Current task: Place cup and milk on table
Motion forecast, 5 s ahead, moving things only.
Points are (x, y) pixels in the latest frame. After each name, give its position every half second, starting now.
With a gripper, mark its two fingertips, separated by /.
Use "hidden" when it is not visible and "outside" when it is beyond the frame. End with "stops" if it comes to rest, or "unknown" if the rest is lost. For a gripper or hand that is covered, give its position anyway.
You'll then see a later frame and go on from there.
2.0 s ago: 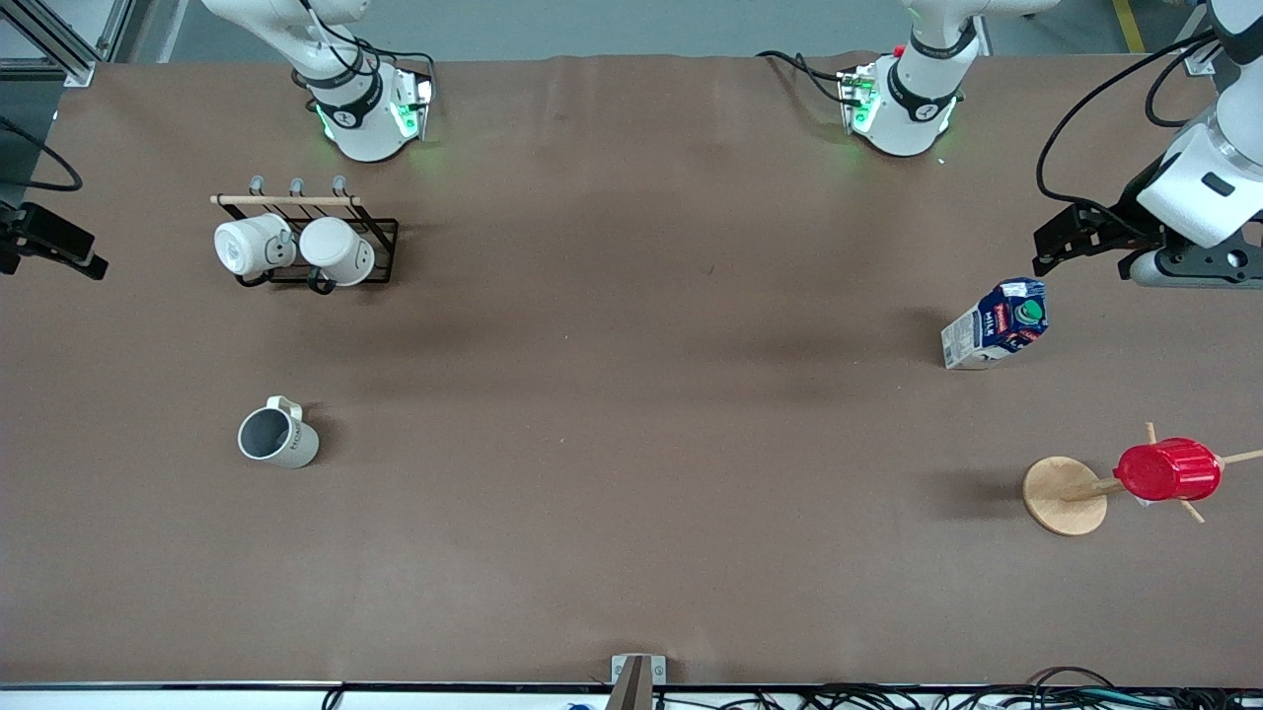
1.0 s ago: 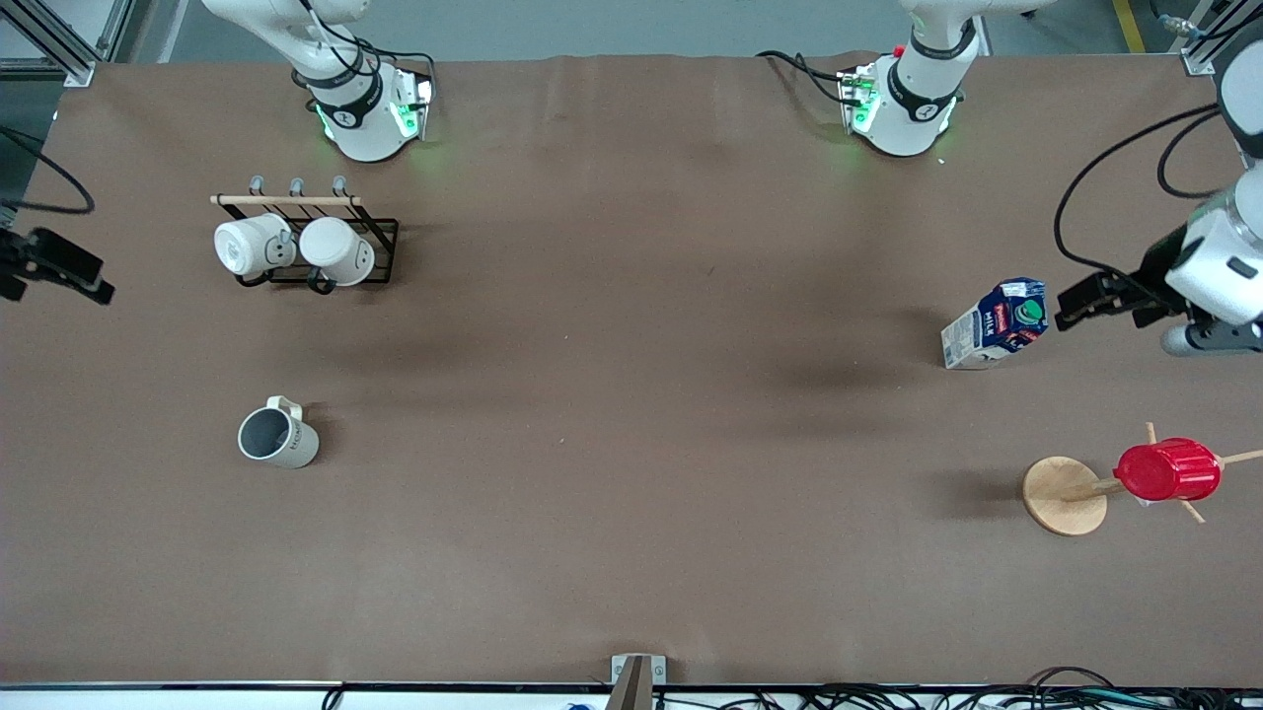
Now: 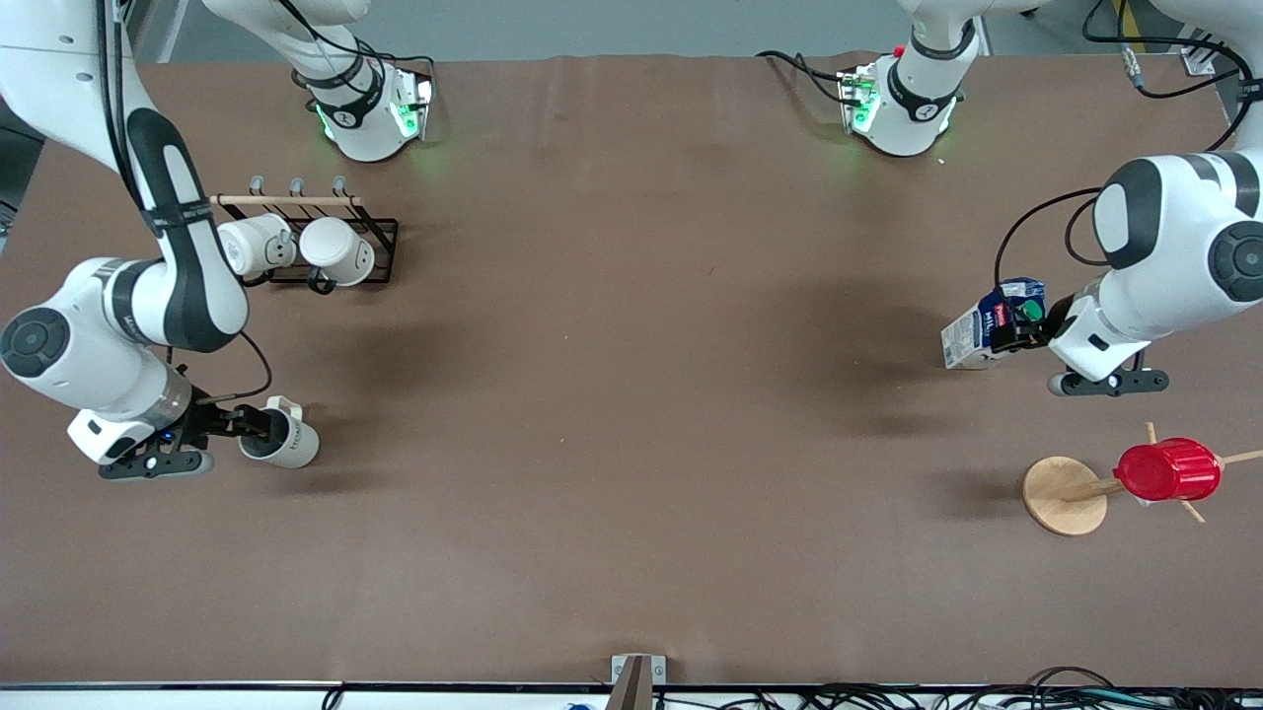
grey mug: (278, 434) (278, 434) (280, 432) (295, 424) (423, 394) (543, 376) (603, 369) (620, 365) stops
blue and white milk carton: (995, 325) (991, 319) (992, 319) (991, 319) (991, 319) (996, 322) (1003, 346) (1004, 367) (967, 391) (896, 419) (804, 401)
robot's left gripper: (997, 348)/(1054, 345) (991, 336)/(1044, 332) (1005, 335)/(1059, 332) (1008, 319)/(1060, 314) (998, 312)/(1045, 307) (1011, 314)/(1026, 313) (1019, 337)/(1027, 337) (1030, 359)/(1037, 358) (985, 381)/(992, 381) (922, 403)/(929, 404) (792, 384)/(799, 384)
robot's right gripper: (204, 442)/(262, 436) (225, 442)/(278, 435) (251, 441)/(265, 440) (262, 432)/(264, 432) (403, 395)/(405, 395) (522, 375)/(525, 375) (581, 367)/(583, 368) (599, 362)/(601, 363) (581, 363)/(618, 370) (414, 379)/(477, 399) (160, 359)/(232, 383)

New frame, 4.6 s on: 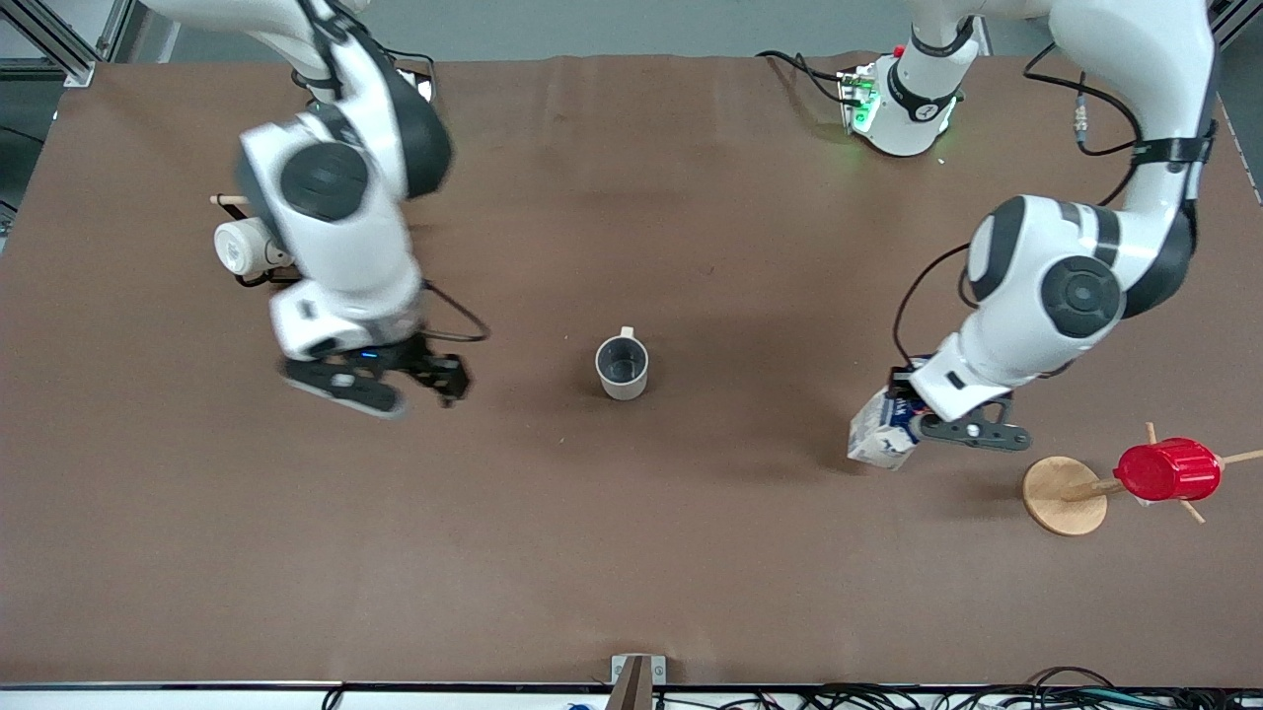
blue and white milk carton: (888, 422) (793, 398) (710, 377) hidden hidden hidden hidden hidden (691, 337) stops
robot's left gripper: (910, 403)/(917, 404) (781, 379)/(788, 380) (717, 347)/(724, 348) (709, 339)/(715, 340) (690, 340)/(696, 340) (679, 334)/(711, 334) (683, 355)/(743, 353) (779, 374)/(846, 367) (879, 358)/(950, 358) (979, 346)/(1058, 345) (979, 335)/(1059, 329)
robot's right gripper: (382, 378)/(446, 401) (134, 352)/(208, 374) (5, 269)/(85, 282) (4, 259)/(85, 271) (9, 257)/(92, 263) stops

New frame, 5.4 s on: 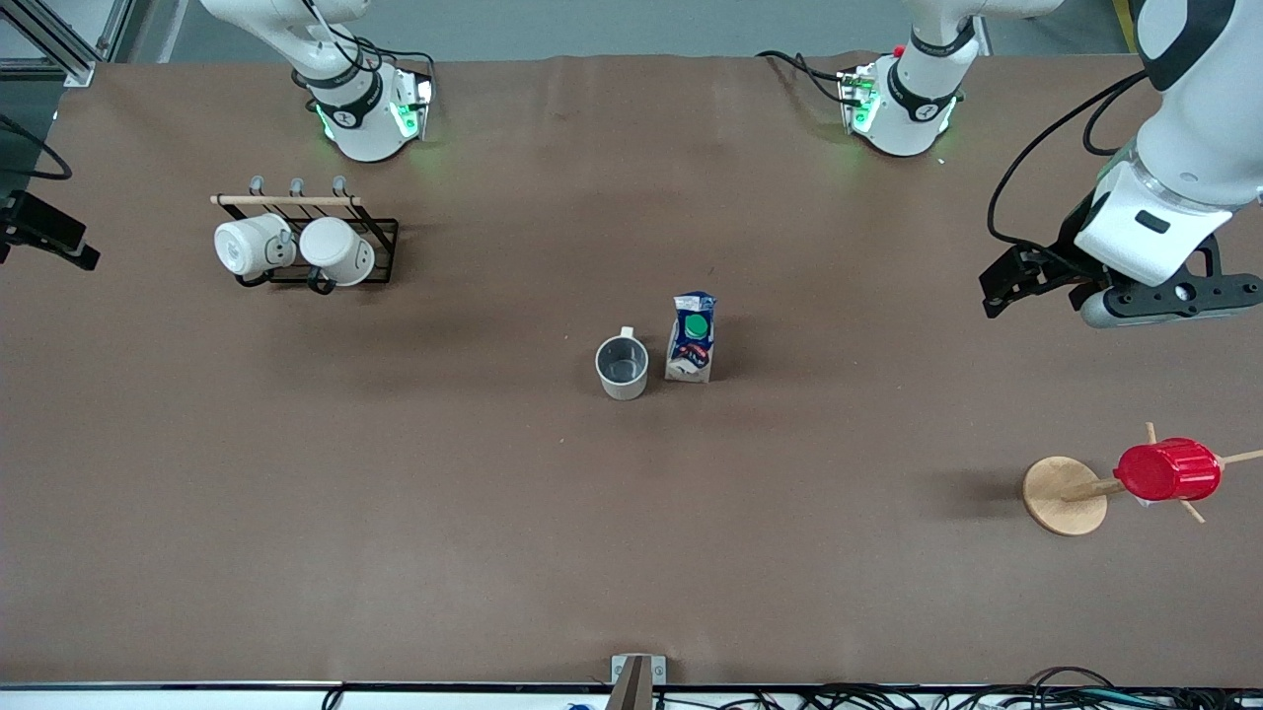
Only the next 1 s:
robot's left gripper: (990, 312)/(1069, 304) (1025, 305)/(1103, 301) (1023, 292)/(1099, 291)

